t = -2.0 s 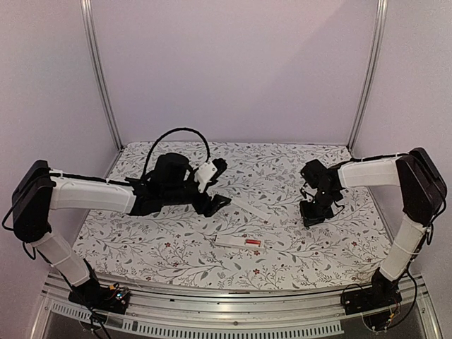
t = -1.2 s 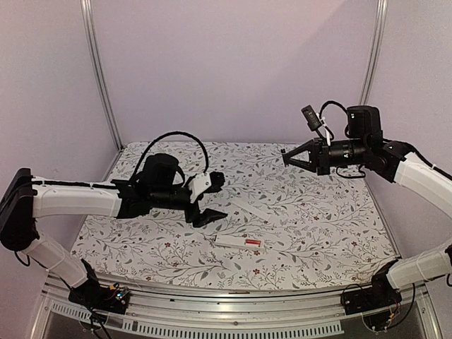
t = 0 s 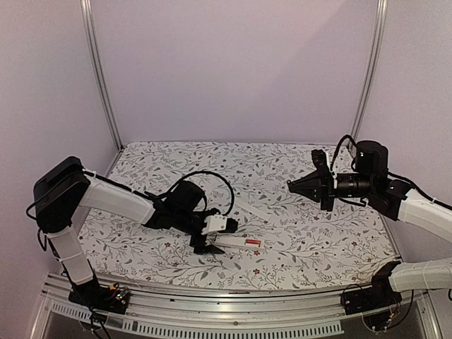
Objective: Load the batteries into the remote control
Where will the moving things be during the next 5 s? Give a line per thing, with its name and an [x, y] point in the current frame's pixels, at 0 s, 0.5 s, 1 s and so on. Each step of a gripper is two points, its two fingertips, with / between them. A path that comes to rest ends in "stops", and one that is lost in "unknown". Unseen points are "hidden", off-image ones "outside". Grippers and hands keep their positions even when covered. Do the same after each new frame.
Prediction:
black battery: [290, 184] [267, 220] [257, 234] [254, 240] [256, 244] [255, 244] [255, 244] [255, 244] [255, 244] [255, 245] [261, 261]
robot's left gripper: [227, 227]/[223, 253] [227, 237]/[225, 254] [227, 234]/[225, 253] [225, 222]/[225, 243] [225, 222]/[225, 243] [225, 222]/[225, 243] [231, 230]/[231, 234] [242, 239]/[242, 239] [247, 242]/[247, 242] [250, 243]/[250, 243] [251, 243]/[251, 243]
robot's right gripper: [290, 188]/[290, 188] [266, 223]/[266, 222] [255, 236]/[255, 236] [250, 242]/[250, 241] [254, 244]/[254, 244] [254, 245]/[254, 240] [253, 222]/[255, 216] [269, 240]/[273, 240] [267, 244]/[269, 244] stops

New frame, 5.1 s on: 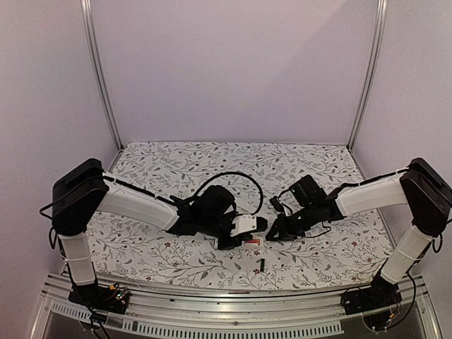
black battery: [262, 266] [261, 265] [261, 265] [261, 265] [261, 265] [261, 265] [261, 264] [246, 238] [244, 233] [247, 238] [250, 242]
robot's left gripper: [250, 237]/[250, 238] [224, 195]/[230, 215] [205, 182]/[218, 205] [204, 184]/[217, 207] [205, 187]/[217, 209] [204, 188]/[216, 210] [205, 187]/[217, 210] [208, 194]/[219, 217] [218, 229]/[221, 252] [221, 234]/[223, 253] [222, 237]/[223, 250]
robot's right gripper: [267, 239]/[269, 239] [271, 239]/[269, 218] [268, 275]/[253, 261] [266, 274]/[256, 266] [263, 271]/[258, 266] [264, 267]/[260, 263] [261, 266]/[260, 265] [238, 234]/[238, 233] [241, 230]/[241, 229] [244, 238]/[244, 237] [246, 240]/[246, 239]

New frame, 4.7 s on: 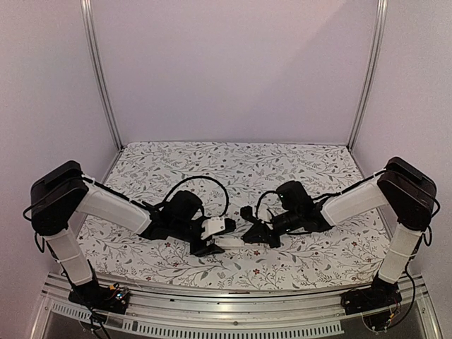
black battery: [249, 241] [251, 243] [253, 243] [254, 243] [253, 243] [252, 244] [253, 243] [258, 241] stops
white remote control: [239, 243] [239, 243] [241, 243] [242, 242] [240, 243] [239, 243] [240, 243] [245, 242] stops
robot's left gripper: [222, 235]/[223, 252] [222, 239]/[223, 249] [223, 239]/[224, 249] [226, 241]/[226, 248] [222, 242]/[223, 249] [221, 241]/[221, 249] [221, 242]/[222, 249] [227, 244]/[228, 251] [231, 244]/[232, 251] stops
robot's right gripper: [244, 239]/[244, 238] [247, 240]/[247, 239] [251, 241]/[251, 240] [251, 242]/[251, 241] [249, 243]/[249, 242] [248, 246]/[248, 242] [246, 242]/[246, 233] [252, 204]/[256, 202] [255, 233]/[255, 233] [254, 239]/[254, 239] [255, 241]/[255, 241]

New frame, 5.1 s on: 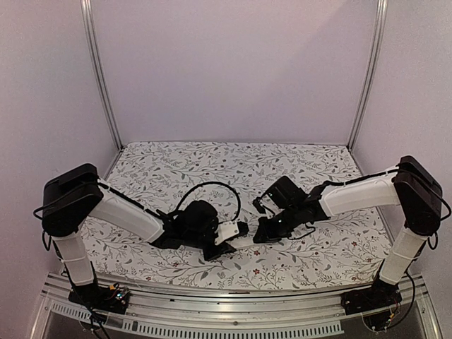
robot's left gripper: [233, 243]/[234, 250] [233, 243]/[235, 250] [234, 242]/[235, 250] [234, 242]/[236, 249] [230, 232]/[233, 252] [199, 189]/[212, 206] [192, 185]/[208, 198] [194, 188]/[209, 201] stops
robot's right gripper: [256, 240]/[256, 240] [259, 237]/[259, 237] [260, 230]/[260, 230] [263, 237]/[263, 237] [257, 194]/[265, 191] [241, 191]/[249, 188] [232, 198]/[235, 196] [232, 193]/[235, 191] [232, 194]/[235, 191] [233, 201]/[236, 199] [234, 202]/[235, 200]

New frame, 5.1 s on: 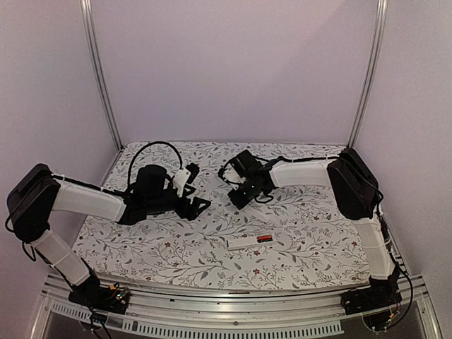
white battery cover: [253, 212] [252, 214] [246, 195] [239, 180] [233, 176] [231, 166] [228, 156] [229, 157] [233, 143] [237, 130] [238, 129]
robot's left gripper: [195, 190]/[210, 203] [195, 190]/[209, 203] [198, 188]/[213, 197] [215, 169]/[230, 173] [225, 164]/[232, 165] [230, 163]/[231, 163] [227, 148]/[227, 148] [234, 157]/[234, 157] [230, 134]/[237, 158] [228, 117]/[243, 126] [237, 123]/[249, 129]
robot's right gripper: [234, 201]/[235, 201] [234, 201]/[234, 201] [232, 174]/[232, 174] [227, 151]/[227, 151] [224, 147]/[224, 147] [222, 147]/[225, 146] [245, 149]/[251, 132] [233, 176]/[233, 170] [234, 163]/[234, 163] [238, 148]/[238, 148] [241, 147]/[241, 147]

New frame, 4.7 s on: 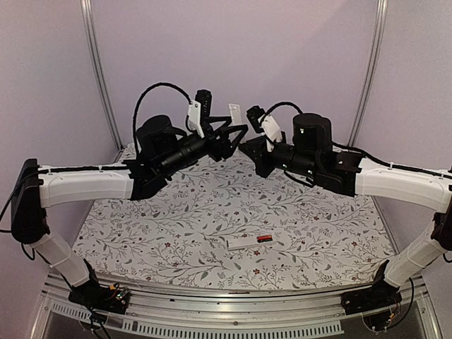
white battery cover: [238, 128] [238, 129] [238, 132] [235, 144] [232, 157] [233, 160] [240, 164] [248, 187] [250, 202] stops
robot's left gripper: [231, 120]/[247, 128] [239, 124]/[248, 129] [242, 127]/[248, 131] [246, 149]/[246, 160] [247, 164]/[244, 175] [247, 165]/[244, 176] [239, 145]/[237, 185] [210, 158]/[218, 193] [219, 193]/[220, 222] [235, 190]/[235, 213] [239, 192]/[240, 203]
robot's right gripper: [240, 146]/[240, 146] [240, 149]/[241, 148] [235, 157]/[246, 146] [256, 183]/[258, 148] [242, 196]/[239, 168] [235, 192]/[232, 180] [241, 184]/[240, 174] [257, 206]/[258, 198] [260, 217]/[261, 210] [256, 216]/[255, 208] [256, 217]/[255, 208]

